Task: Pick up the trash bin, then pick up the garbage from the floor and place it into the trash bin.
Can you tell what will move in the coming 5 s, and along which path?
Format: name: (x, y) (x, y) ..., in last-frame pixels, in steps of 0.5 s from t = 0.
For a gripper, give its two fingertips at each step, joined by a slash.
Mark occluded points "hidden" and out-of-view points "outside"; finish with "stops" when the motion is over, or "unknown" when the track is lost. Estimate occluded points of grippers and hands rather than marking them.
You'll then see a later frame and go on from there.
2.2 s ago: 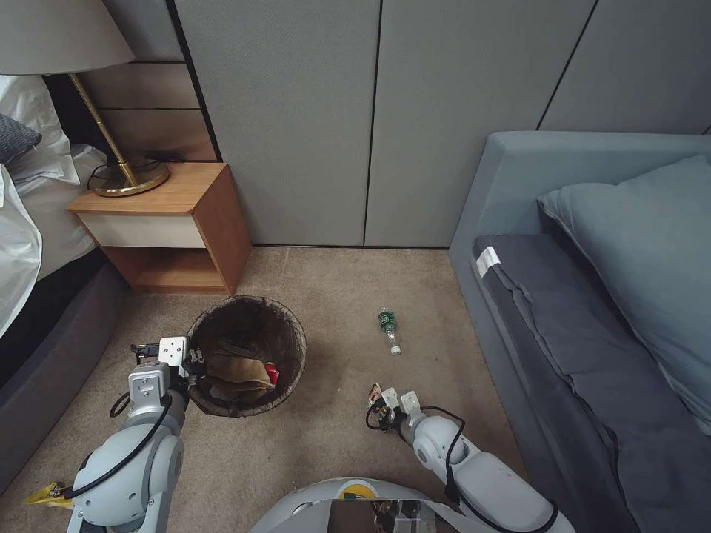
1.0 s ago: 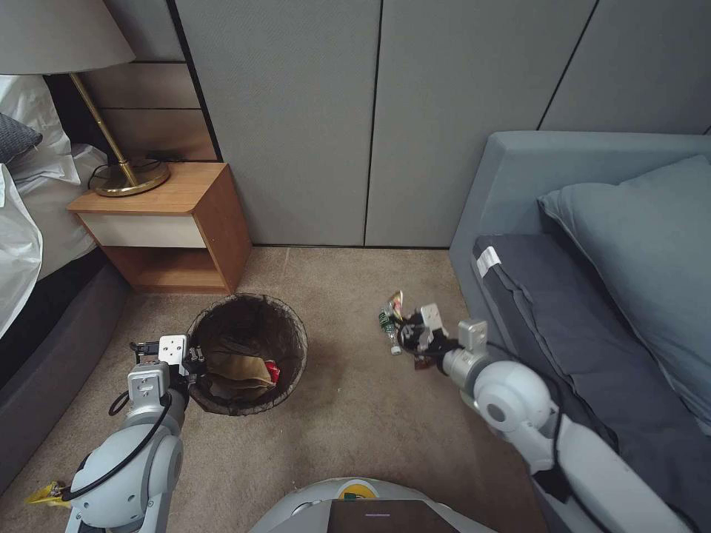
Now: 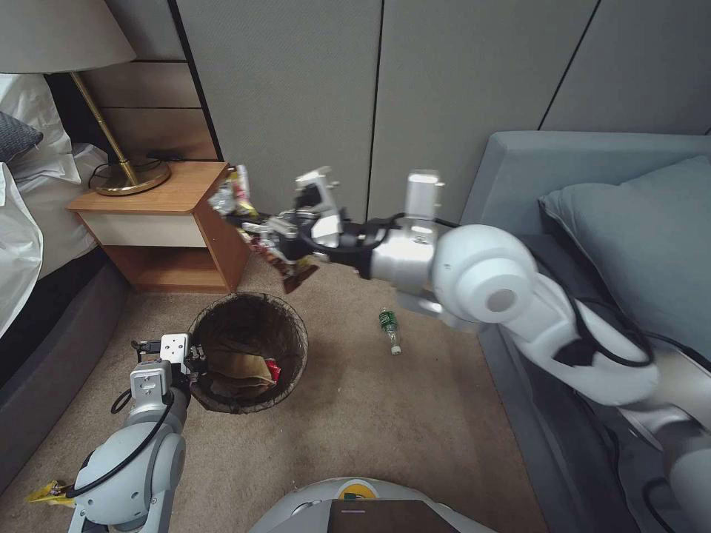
crumpled snack wrapper: (260, 230) (235, 269) (213, 308) (219, 332) (215, 342) (212, 346) (210, 342) (209, 339) (211, 339) stops
robot's right gripper: (238, 221)/(238, 221) (144, 276)/(143, 277) (183, 304)/(183, 304) (193, 329)/(191, 330) (215, 320)/(188, 332) (232, 307)/(190, 327) (264, 267)/(225, 282) (439, 224)/(400, 228) (506, 269)/(457, 269) (521, 298)/(471, 293) (521, 298)/(471, 293)

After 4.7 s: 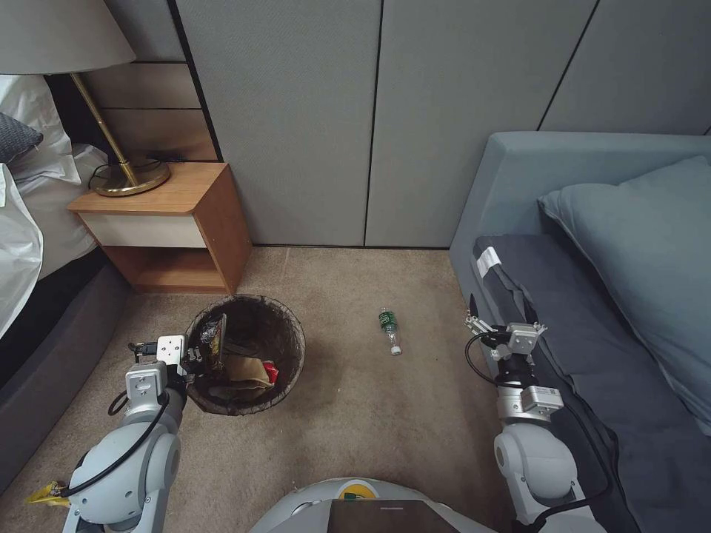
clear plastic bottle with green label: (390, 331) (390, 331) (390, 333) (393, 361) (397, 374) stops
robot's right gripper: (524, 300)/(473, 295) (520, 298)/(470, 293) (522, 291)/(472, 287) (524, 293)/(474, 288) (518, 295)/(469, 290) (444, 313)/(406, 316) (423, 328)/(390, 330) (417, 354)/(386, 356) (406, 363)/(376, 363) (402, 365)/(374, 366) (396, 367)/(384, 368)

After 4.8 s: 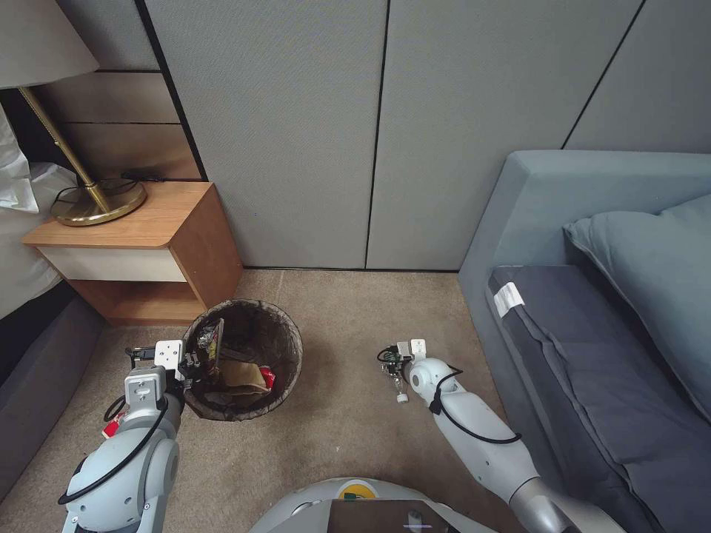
clear plastic bottle with green label: (397, 374) (397, 375) (390, 339) (381, 293) (349, 248) (253, 256) (226, 293) (233, 323) (237, 335) (236, 347) (231, 356)
robot's right gripper: (399, 367)/(380, 368) (394, 367)/(386, 367) (405, 331)/(397, 331) (388, 280)/(378, 281) (332, 225)/(321, 229) (246, 236)/(232, 242) (207, 284)/(193, 290) (225, 319)/(213, 325) (226, 328)/(214, 333) (239, 317)/(208, 331) (246, 307)/(204, 325)

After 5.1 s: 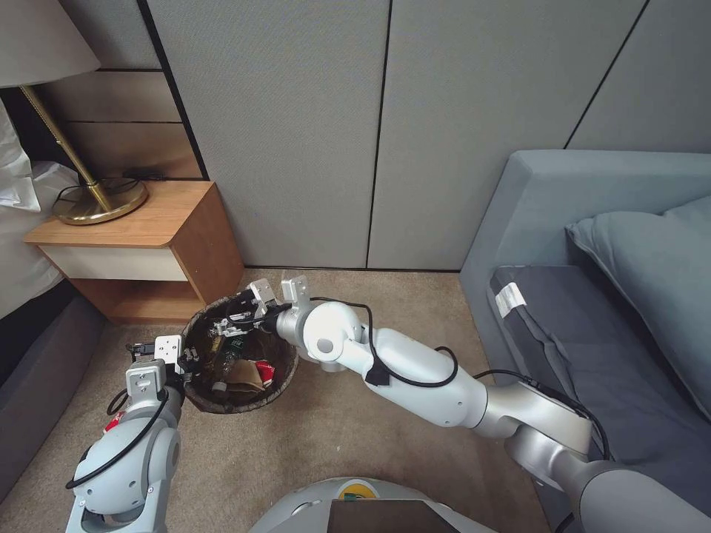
crumpled snack wrapper: (213, 345) (218, 338) (226, 335) (228, 332) (231, 330) (227, 332) stops
clear plastic bottle with green label: (229, 356) (229, 353) (237, 350) (239, 347) (241, 345) (237, 349) stops
robot's right gripper: (247, 304)/(204, 322) (393, 215)/(354, 224) (563, 258)/(505, 259) (578, 305)/(516, 302) (570, 306)/(511, 302) (563, 304)/(505, 300) (558, 302)/(500, 299) (554, 302)/(497, 298) (550, 301)/(494, 298) (545, 301)/(489, 298) (539, 302)/(485, 299)

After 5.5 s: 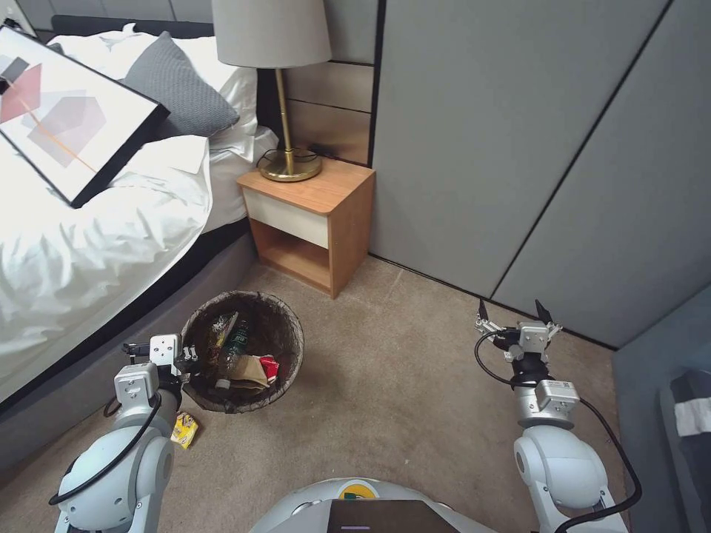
robot's right gripper: (536, 302)/(483, 299) (535, 302)/(482, 299) (534, 302)/(481, 299) (531, 303)/(478, 301) (530, 304)/(477, 302) (529, 304)/(477, 302) (531, 306)/(478, 304) (530, 298)/(478, 292) (460, 256)/(422, 256) (428, 261)/(395, 261) (407, 270)/(376, 270)

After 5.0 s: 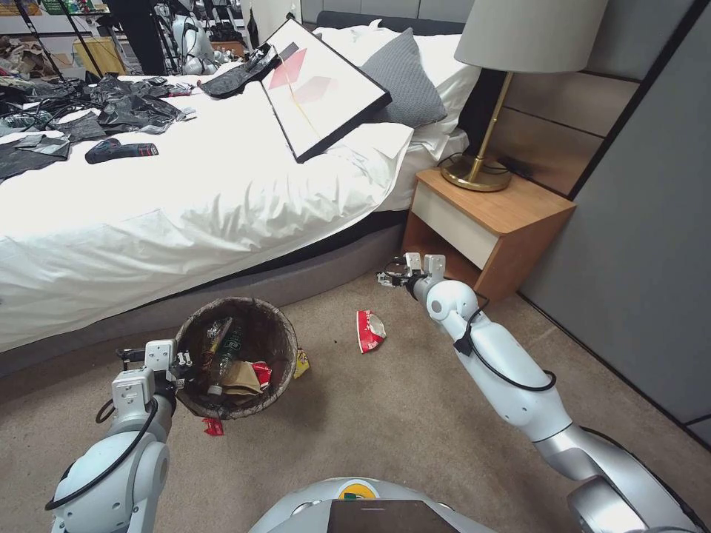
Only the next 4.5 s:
robot's right gripper: (407, 270)/(376, 270) (389, 287)/(359, 288) (399, 314)/(370, 314) (399, 320)/(371, 321) (395, 316)/(367, 319) (395, 315)/(367, 320) (393, 311)/(364, 318) (383, 314)/(355, 322) (386, 320)/(359, 327) (384, 321)/(358, 330)

